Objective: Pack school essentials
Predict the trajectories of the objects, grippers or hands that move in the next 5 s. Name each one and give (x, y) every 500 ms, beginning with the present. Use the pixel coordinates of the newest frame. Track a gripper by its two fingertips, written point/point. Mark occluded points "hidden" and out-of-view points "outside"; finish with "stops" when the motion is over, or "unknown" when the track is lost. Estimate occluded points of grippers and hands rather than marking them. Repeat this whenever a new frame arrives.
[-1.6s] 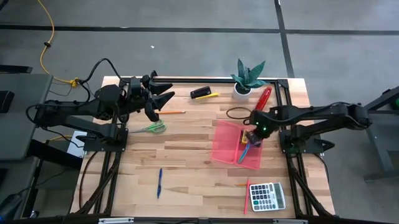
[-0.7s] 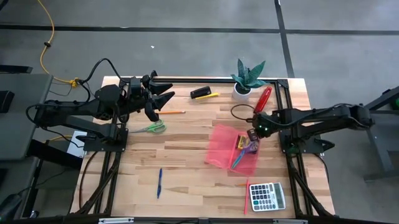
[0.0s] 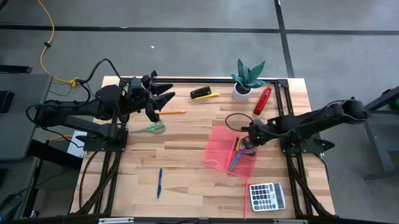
pink pencil case: (230, 152) (228, 154) (225, 156) stops
purple and blue scissors: (242, 154) (240, 156) (237, 158) (236, 160) (235, 161) (235, 161) (234, 162) stops
small yellow box: (239, 144) (237, 146) (235, 147) (233, 148) (234, 148) (236, 148) (236, 150) stops
robot's right gripper: (250, 144)/(250, 144) (246, 148)/(246, 148) (239, 155)/(239, 155) (239, 166)/(238, 162) (235, 166)/(231, 158) (234, 163)/(232, 159) (232, 163)/(231, 161) (227, 167)/(227, 165) (231, 166)/(230, 164) (231, 166)/(230, 164) (231, 162)/(230, 160)

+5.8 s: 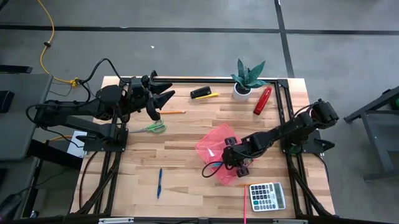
robot's left gripper: (172, 84)/(175, 91) (172, 84)/(175, 91) (172, 84)/(175, 91) (172, 84)/(175, 91) (172, 84)/(175, 91) (172, 84)/(175, 91) (170, 84)/(173, 91) (168, 101)/(168, 109) (171, 111)/(171, 119) (165, 106)/(169, 113) (158, 123)/(162, 129)
robot's right gripper: (229, 163)/(228, 161) (234, 163)/(232, 157) (251, 149)/(251, 149) (248, 148)/(248, 148) (254, 146)/(254, 146) (249, 151)/(249, 151) (233, 151)/(233, 151) (220, 122)/(220, 122) (219, 114)/(219, 114) (223, 113)/(226, 108) (224, 113)/(227, 108)

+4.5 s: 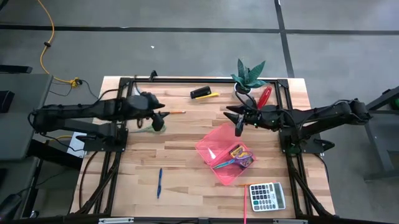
green scissors: (151, 128) (151, 128) (151, 128) (151, 128) (151, 129) (163, 126) (178, 123) (184, 122) (207, 139) (236, 161) (238, 159)
robot's left gripper: (165, 106)/(169, 113) (158, 123)/(162, 129) (157, 123)/(161, 130) (158, 120)/(162, 126) (157, 122)/(160, 128) (160, 123)/(161, 124) (183, 118)/(184, 119) (186, 120)/(186, 122) (205, 136)/(205, 137) (240, 162)/(240, 164) (238, 159)/(238, 161)
robot's right gripper: (223, 113)/(226, 108) (224, 113)/(227, 108) (224, 114)/(227, 108) (225, 114)/(227, 108) (225, 114)/(227, 109) (225, 114)/(228, 109) (229, 119)/(231, 113) (230, 121)/(231, 115) (234, 113)/(234, 107) (246, 104)/(247, 99) (245, 106)/(246, 100)

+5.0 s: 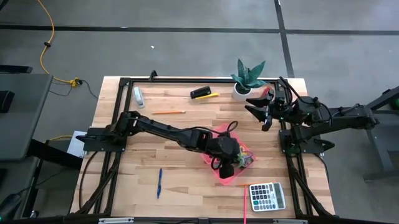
pink pencil case: (225, 154) (225, 154) (212, 151) (208, 148) stops
purple and blue scissors: (236, 161) (236, 161) (219, 159) (215, 159) stops
small yellow box: (236, 151) (236, 151) hidden hidden (219, 152) stops
green scissors: (238, 159) (236, 160) (216, 162) stops
robot's left gripper: (238, 159)/(238, 161) (238, 160)/(239, 162) (221, 156)/(221, 158) (218, 157)/(217, 163) (219, 138)/(219, 146) (201, 111)/(200, 119) (175, 103)/(174, 111) stops
robot's right gripper: (245, 106)/(246, 100) (245, 106)/(246, 100) (245, 106)/(246, 100) (245, 106)/(246, 100) (245, 106)/(246, 100) (244, 107)/(246, 101) (244, 107)/(246, 101) (239, 120)/(239, 114) (244, 169)/(249, 166) (239, 204)/(246, 204) (243, 201)/(250, 201)

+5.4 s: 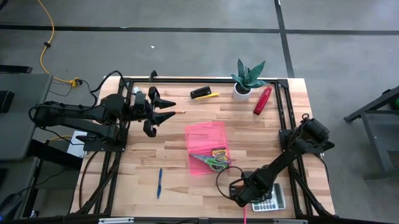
red pencil: (245, 203) (245, 203) (245, 203) (243, 202) (236, 188) (225, 148) (225, 129) (221, 128) hidden (211, 147) (210, 147)
robot's left gripper: (176, 104)/(175, 112) (176, 104)/(175, 112) (176, 104)/(175, 112) (176, 104)/(175, 112) (175, 103)/(175, 111) (170, 108)/(168, 116) (170, 97)/(170, 104) (172, 101)/(172, 108) stops
robot's right gripper: (243, 199)/(250, 200) (242, 199)/(249, 200) (242, 199)/(249, 199) (245, 200)/(245, 200) (235, 188)/(235, 188) (221, 136)/(221, 136) (226, 124)/(226, 124) (221, 125)/(221, 125) (213, 143)/(213, 143) (211, 149)/(211, 149) (211, 146)/(211, 146)

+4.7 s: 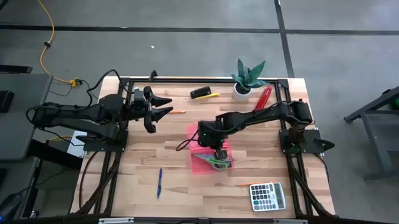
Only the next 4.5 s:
robot's left gripper: (172, 101)/(173, 108) (172, 101)/(173, 108) (172, 101)/(173, 108) (173, 102)/(174, 109) (173, 102)/(174, 110) (173, 103)/(174, 110) (169, 96)/(173, 101) (168, 107)/(170, 112) (166, 112)/(167, 117) (167, 115)/(167, 115)
robot's right gripper: (211, 148)/(211, 148) (211, 145)/(211, 145) (213, 148)/(212, 143) (228, 143)/(228, 138) (224, 125)/(224, 118) (224, 124)/(224, 118) stops

